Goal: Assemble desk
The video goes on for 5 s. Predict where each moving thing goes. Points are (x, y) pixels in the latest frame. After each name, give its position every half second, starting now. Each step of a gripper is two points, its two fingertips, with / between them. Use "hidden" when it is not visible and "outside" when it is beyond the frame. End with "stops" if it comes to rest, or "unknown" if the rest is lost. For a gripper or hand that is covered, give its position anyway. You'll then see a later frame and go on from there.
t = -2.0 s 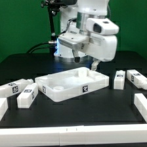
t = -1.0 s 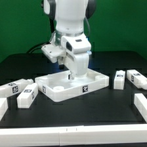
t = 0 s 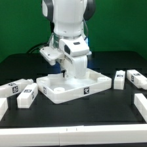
white desk tabletop: (73, 85) (72, 87) (77, 91) (81, 94) (82, 96) (95, 104) (100, 107) (102, 113) (102, 115) stops
gripper: (65, 77)/(64, 76) (68, 78)/(67, 77) (73, 79)/(73, 78) (79, 82)/(79, 81) (80, 83)/(80, 82) (90, 90)/(90, 88) (96, 93)/(95, 92) (98, 100)/(97, 98) (99, 102)/(98, 97) (100, 92)/(100, 80) (102, 83)/(112, 74)

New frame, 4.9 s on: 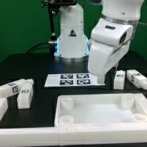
white desk leg: (120, 79) (120, 79) (120, 79) (120, 79) (120, 79) (120, 79) (120, 79) (120, 79) (120, 79) (121, 75) (133, 60)
gripper: (103, 83)/(111, 74) (102, 80)/(118, 74) (107, 77)/(128, 74) (111, 77)/(134, 77) (111, 77)/(133, 77) (109, 77)/(131, 77) (111, 79)/(132, 80) (110, 81)/(130, 81) (114, 81)/(127, 81) (116, 75)/(126, 75) (128, 59)/(138, 59)

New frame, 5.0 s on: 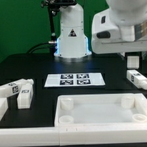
white desk leg: (133, 60) (139, 54) (141, 57) (141, 64) (141, 75) (139, 78) (140, 80) (139, 82) (141, 90) (142, 93) (143, 96)
gripper: (128, 59)/(138, 59) (133, 43)/(145, 41) (131, 50)/(144, 47) (132, 46)/(146, 43) (132, 55)/(146, 53) (130, 57)/(143, 55) (133, 60)/(145, 59) (132, 62)/(145, 60) (135, 69)/outside (137, 72)/outside (137, 76)/outside

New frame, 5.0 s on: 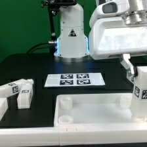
white desk leg: (143, 96) (142, 95) (143, 96) (144, 96) (142, 96) (139, 96) (139, 96) (138, 96) (137, 96) (138, 96) (139, 96)
gripper: (137, 76)/outside (137, 76)/outside (132, 75)/outside (133, 82)/outside (130, 80)/outside (141, 78)/(142, 78) (141, 73)/(141, 73) (133, 65)/outside (124, 78)/outside (130, 81)/outside (135, 78)/outside

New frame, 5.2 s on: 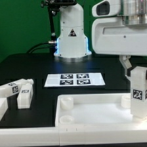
white desk leg: (140, 95) (139, 95) (142, 95) (142, 95) (140, 95) (140, 95) (143, 95) (144, 95) (143, 95) (141, 95) (140, 96)
gripper: (134, 77)/outside (132, 77)/(142, 80) (146, 75)/outside (139, 74)/outside (134, 75)/outside (131, 76)/outside (139, 76)/outside (145, 75)/outside (137, 75)/outside (130, 77)/outside (128, 80)/outside

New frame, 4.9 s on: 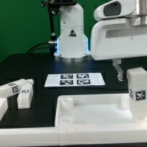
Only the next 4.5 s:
white desk leg: (139, 96) (143, 96) (140, 96) (140, 96) (140, 96) (140, 96) (141, 97) (142, 97) stops
gripper: (127, 80)/outside (134, 79)/outside (134, 79)/(146, 80) (136, 77)/(144, 79) (128, 75)/outside (126, 79)/outside (134, 80)/outside (135, 80)/outside (132, 79)/(141, 82) (138, 78)/(140, 81)

